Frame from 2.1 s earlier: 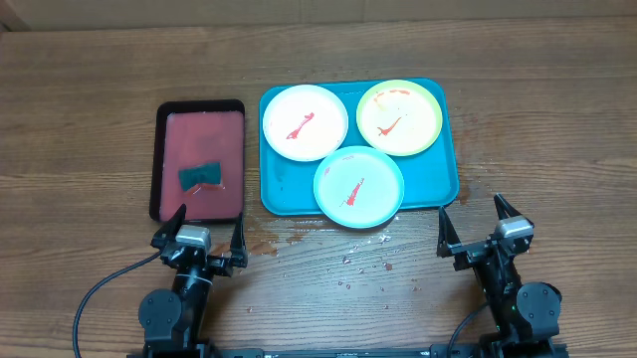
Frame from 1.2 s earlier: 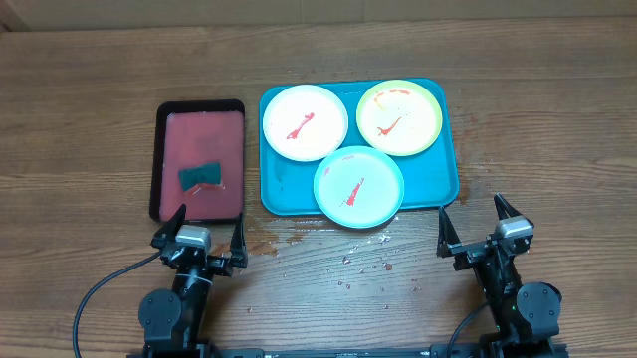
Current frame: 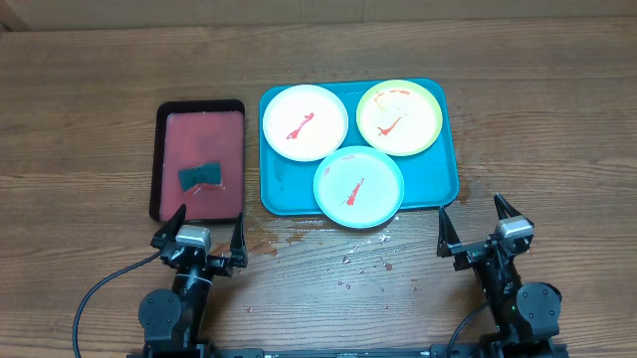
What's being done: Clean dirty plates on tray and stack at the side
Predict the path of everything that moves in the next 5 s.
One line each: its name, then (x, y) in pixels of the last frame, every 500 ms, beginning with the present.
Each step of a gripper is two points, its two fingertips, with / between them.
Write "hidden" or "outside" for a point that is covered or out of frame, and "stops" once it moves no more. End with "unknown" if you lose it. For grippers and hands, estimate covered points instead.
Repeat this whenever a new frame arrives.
green and pink sponge: (200, 177) (200, 177) (200, 177) (200, 177) (200, 177) (200, 177) (200, 177) (200, 178) (200, 179) (199, 180) (191, 161)
robot's left gripper: (188, 206)/(241, 214) (192, 206)/(244, 215) (164, 191)/(224, 197) (137, 149)/(198, 144) (174, 158)/(224, 152) (166, 163)/(208, 151) (177, 175)/(214, 165) (190, 180)/(211, 174) (193, 181)/(210, 176) (201, 179)/(203, 179) (196, 178)/(197, 178)

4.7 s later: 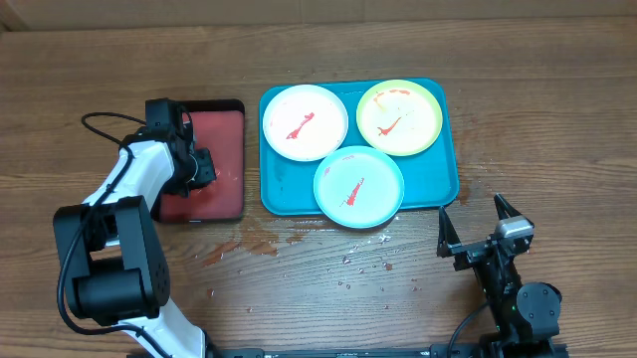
green and pink sponge: (198, 180) (187, 151) (183, 154) (187, 155) (227, 125) (271, 112) (308, 107) (308, 120) (306, 123) stops
robot's left gripper: (201, 181)/(203, 181) (185, 159)/(187, 159) (182, 163)/(183, 163) (188, 162)/(189, 162) (216, 130)/(217, 130) (292, 112)/(293, 112) (309, 103)/(310, 103) (306, 116)/(307, 116) (305, 119)/(305, 119) stops
robot's right gripper: (442, 209)/(495, 197) (440, 209)/(493, 197) (423, 220)/(445, 213) (410, 224)/(437, 213) (392, 148)/(430, 136) (390, 143)/(420, 134) (375, 154)/(400, 147) (346, 129)/(369, 122) (342, 129)/(357, 126) (338, 127)/(351, 125) (339, 128)/(349, 126)

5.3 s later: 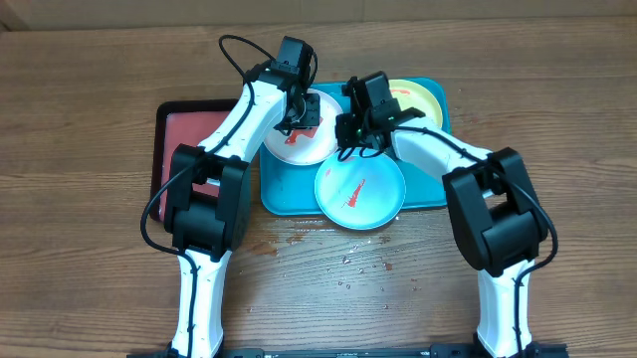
green and pink sponge: (305, 126) (302, 132) (295, 141) (290, 141) (297, 131) (298, 133) (291, 144) (302, 133) (302, 130) (285, 145) (296, 138)
robot's left gripper: (304, 121)/(304, 121) (301, 128)/(301, 128) (296, 140)/(296, 140) (282, 144)/(283, 144) (302, 120)/(303, 120) (291, 130)/(292, 130) (288, 145)/(289, 145) (309, 126)/(309, 126) (297, 121)/(297, 121) (281, 145)/(282, 145) (304, 132)/(304, 132)

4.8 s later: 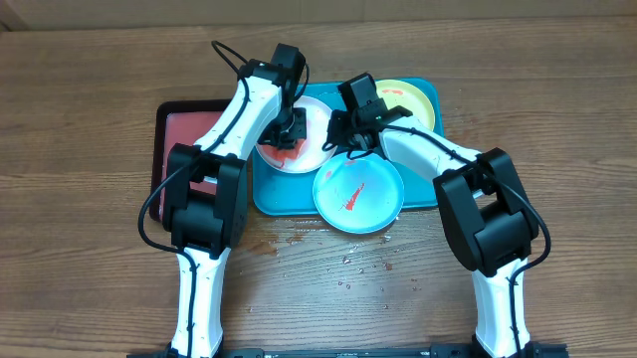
green and pink sponge: (285, 146) (314, 125) (300, 116) (290, 133) (301, 136) (296, 131) (279, 139) (289, 143) (296, 129) (278, 110) (215, 107)
robot's left gripper: (288, 143)/(289, 143) (315, 122)/(316, 122) (297, 114)/(298, 114) (288, 137)/(289, 137) (315, 136)/(316, 136) (297, 121)/(298, 121) (279, 143)/(279, 143) (290, 145)/(291, 144) (300, 128)/(301, 128) (281, 107)/(281, 107) (201, 114)/(201, 114)

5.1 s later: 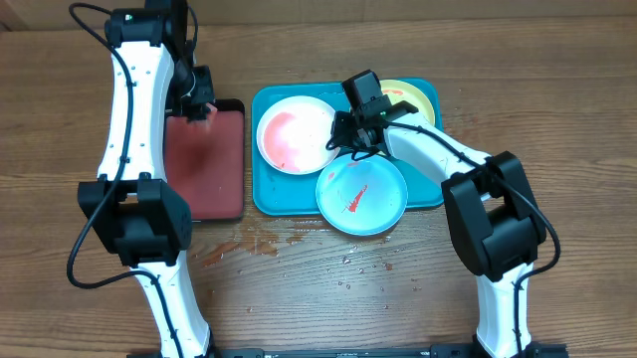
green and pink sponge: (200, 107) (213, 163) (216, 168) stops
white plate: (298, 134) (296, 126) (296, 124) (317, 108) (314, 88) (311, 67) (307, 60) (300, 72) (290, 118) (296, 107) (294, 115)
robot's left gripper: (198, 114)/(198, 114) (213, 162)/(214, 162) (187, 151)/(233, 141) (142, 111)/(201, 104) (146, 107)/(203, 103) (149, 110)/(206, 107) (149, 109)/(206, 108) (145, 110)/(203, 108) (150, 136)/(204, 131) (171, 173)/(219, 162) (175, 170)/(222, 158)
robot's right gripper: (343, 137)/(344, 137) (344, 128)/(344, 128) (345, 125)/(345, 125) (367, 104)/(367, 104) (353, 93)/(353, 93) (346, 81)/(346, 81) (344, 57)/(344, 57) (332, 58)/(332, 58) (334, 103)/(334, 103) (344, 102)/(344, 102) (344, 127)/(344, 127)

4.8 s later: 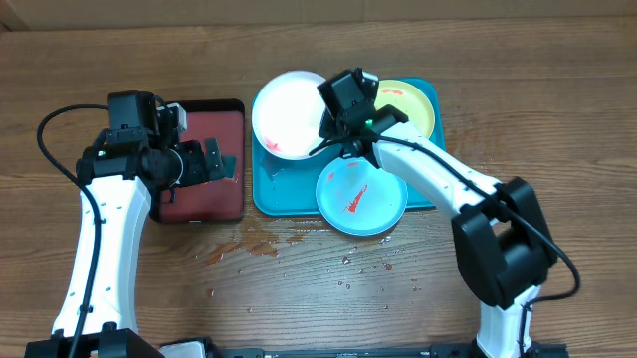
white plate: (294, 114) (295, 115) (297, 116) (378, 98) (479, 74) (502, 102) (502, 123) stops
robot's left gripper: (174, 173)/(222, 161) (190, 169)/(231, 161) (194, 181)/(235, 172) (194, 186)/(236, 176) (194, 187)/(239, 176) (197, 187)/(241, 175) (197, 188)/(241, 176) (190, 176)/(236, 165) (183, 176)/(232, 167) stops
robot's right gripper: (343, 124)/(343, 124) (344, 126)/(344, 126) (345, 127)/(345, 127) (360, 128)/(360, 128) (525, 94)/(525, 94) (541, 130)/(541, 131) (536, 139)/(552, 153) (527, 120)/(548, 138) (404, 149)/(449, 160) (398, 175)/(425, 179) (401, 183)/(414, 185)

